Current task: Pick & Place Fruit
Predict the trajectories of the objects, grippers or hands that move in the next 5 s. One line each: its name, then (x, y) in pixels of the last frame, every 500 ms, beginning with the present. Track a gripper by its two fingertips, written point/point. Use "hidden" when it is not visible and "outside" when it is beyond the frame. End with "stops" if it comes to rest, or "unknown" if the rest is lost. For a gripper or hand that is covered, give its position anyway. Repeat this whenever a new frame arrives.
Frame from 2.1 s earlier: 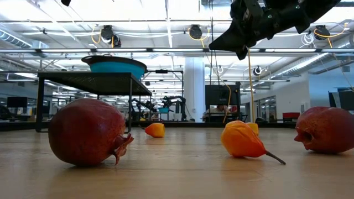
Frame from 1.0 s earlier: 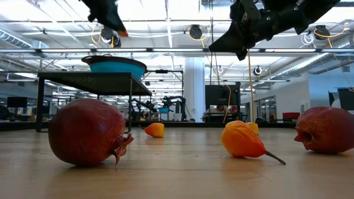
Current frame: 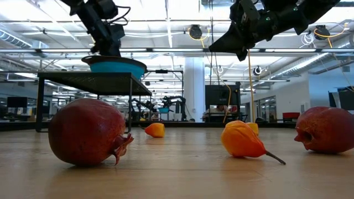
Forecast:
robot's left gripper: (119, 65)/(121, 64) (121, 67)/(123, 66) (122, 72)/(124, 71) (121, 72)/(124, 71) (121, 63)/(125, 62) (123, 21)/(127, 13) outside outside (143, 11)/outside (123, 12)/outside (115, 10)/outside
robot's right gripper: (210, 48)/(210, 48) (210, 48)/(210, 48) (210, 48)/(210, 48) (210, 48)/(210, 48) (210, 47)/(210, 47) (212, 51)/(212, 51) (225, 54)/(225, 54) (259, 51)/(259, 51) (314, 53)/(314, 53) (332, 72)/(332, 72) (351, 86)/(330, 91)

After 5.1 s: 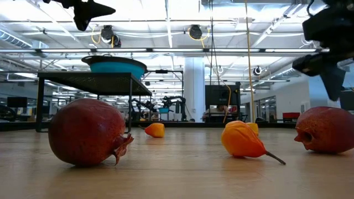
robot's left gripper: (115, 10)/outside (115, 10)/outside (115, 10)/outside (115, 10)/outside (115, 10)/outside outside outside outside outside outside outside
robot's right gripper: outside/(330, 97) (350, 106)/(324, 112) (346, 118)/(323, 121) (344, 130)/(323, 130) (338, 129)/(328, 129) (287, 69)/(280, 75) (233, 13)/(228, 13) outside outside outside outside

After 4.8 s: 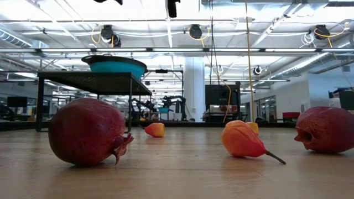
robot's right gripper: outside outside outside outside outside (214, 6)/(217, 8) (219, 29)/(223, 29) (240, 30)/(241, 35) (252, 27)/(253, 33) (259, 18)/(259, 19) (262, 23)/(262, 23)

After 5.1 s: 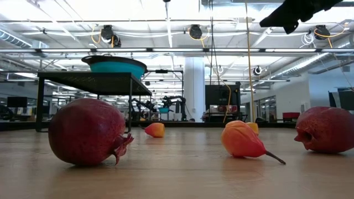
small orange pepper: hidden hidden (159, 18) (132, 29) (120, 41) (116, 54) hidden hidden hidden hidden hidden
robot's left gripper: outside outside (164, 25)/(167, 18) (128, 34)/(132, 29) (120, 45)/(124, 42) (121, 56)/(125, 55) (119, 66)/(122, 66) (118, 62)/(125, 61) (121, 31)/(126, 25) (136, 5)/outside outside
robot's right gripper: (262, 25)/(262, 25) (267, 26)/(267, 26) (272, 30)/(272, 30) (281, 25)/(281, 25) (285, 30)/(285, 30) (279, 44)/(279, 44) (278, 42)/(278, 42) stops

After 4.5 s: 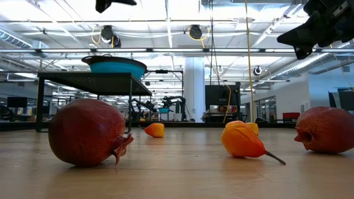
robot's left gripper: (136, 5)/outside outside outside outside outside (113, 30)/(107, 13) outside (98, 38)/(67, 24) (120, 81)/(69, 59) (112, 120)/(47, 110) (118, 150)/(57, 159)

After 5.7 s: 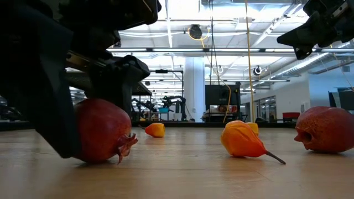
red pomegranate: (96, 131) (125, 86) hidden hidden hidden hidden hidden hidden hidden hidden (160, 21)
robot's left gripper: (122, 145)/(71, 152) (133, 115)/(106, 112) (174, 10)/outside outside outside outside outside outside outside (168, 22)/(177, 8) (166, 24)/(170, 26)

